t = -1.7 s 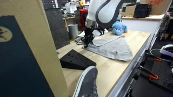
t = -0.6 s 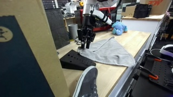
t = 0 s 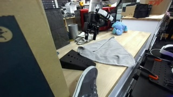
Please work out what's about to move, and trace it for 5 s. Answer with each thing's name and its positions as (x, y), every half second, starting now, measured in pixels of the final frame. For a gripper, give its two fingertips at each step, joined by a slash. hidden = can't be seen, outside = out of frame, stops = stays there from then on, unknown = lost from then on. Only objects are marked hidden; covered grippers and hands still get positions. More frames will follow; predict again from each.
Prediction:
grey towel: (107, 53) (107, 53) (107, 53) (107, 52) (108, 49) (109, 47) stops
gripper: (94, 40)/(87, 40) (91, 44)/(86, 46) (93, 44)/(91, 45) (93, 44)/(93, 44) (96, 41)/(96, 41) (100, 38)/(100, 38) (98, 36)/(95, 37) (97, 36)/(90, 38) (93, 39)/(85, 40) (88, 42)/(83, 42) (85, 42)/(84, 42)

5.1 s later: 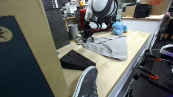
gripper: (85, 42)/(85, 42) (85, 44)/(85, 44) (85, 46)/(85, 46) (85, 46)/(85, 46) (82, 50)/(82, 50) (80, 54)/(80, 55) (79, 40)/(73, 39) (92, 33)/(85, 34) (100, 37)/(94, 40) (107, 34)/(104, 37) (115, 39)/(115, 39)

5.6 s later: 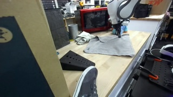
gripper: (120, 37)/(120, 37) (121, 36)/(121, 37) (115, 32)/(113, 36) (110, 32)/(107, 36) (106, 33)/(103, 37) (104, 33)/(100, 38) (107, 33)/(102, 38) (105, 33)/(99, 37) (107, 35)/(101, 40) (109, 37)/(103, 42) (109, 36)/(104, 41)

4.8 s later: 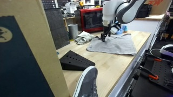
gripper: (109, 37)/(104, 41) (110, 35)/(105, 40) (109, 33)/(104, 38) (109, 36)/(106, 38) (108, 40)/(108, 40) (106, 35)/(105, 35) (101, 30)/(101, 30) (100, 27)/(100, 28) (100, 27)/(100, 27) (94, 17)/(95, 22) (102, 31)/(102, 37)

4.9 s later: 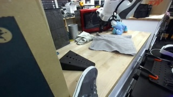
grey towel: (113, 44) (114, 45) (112, 49) (111, 49) (111, 49) (111, 49) (111, 49) (111, 49) (111, 49) (111, 48) (111, 47)
gripper: (100, 26)/(99, 32) (108, 42)/(108, 45) (105, 47)/(105, 48) (101, 40)/(101, 41) (103, 35)/(100, 36) (106, 29)/(101, 32) (109, 34)/(104, 38) (107, 39)/(104, 41) (103, 38)/(102, 38) (103, 35)/(103, 35) (103, 33)/(103, 34)

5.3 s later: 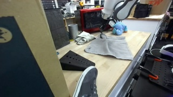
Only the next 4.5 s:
gripper: (103, 31)/(101, 32) (105, 32)/(102, 35) (115, 24)/(111, 27) (117, 34)/(115, 36) (120, 38)/(120, 38) (123, 37)/(123, 37) (125, 35)/(125, 35) (128, 23)/(127, 25) (119, 21)/(117, 22) (107, 27)/(103, 29)

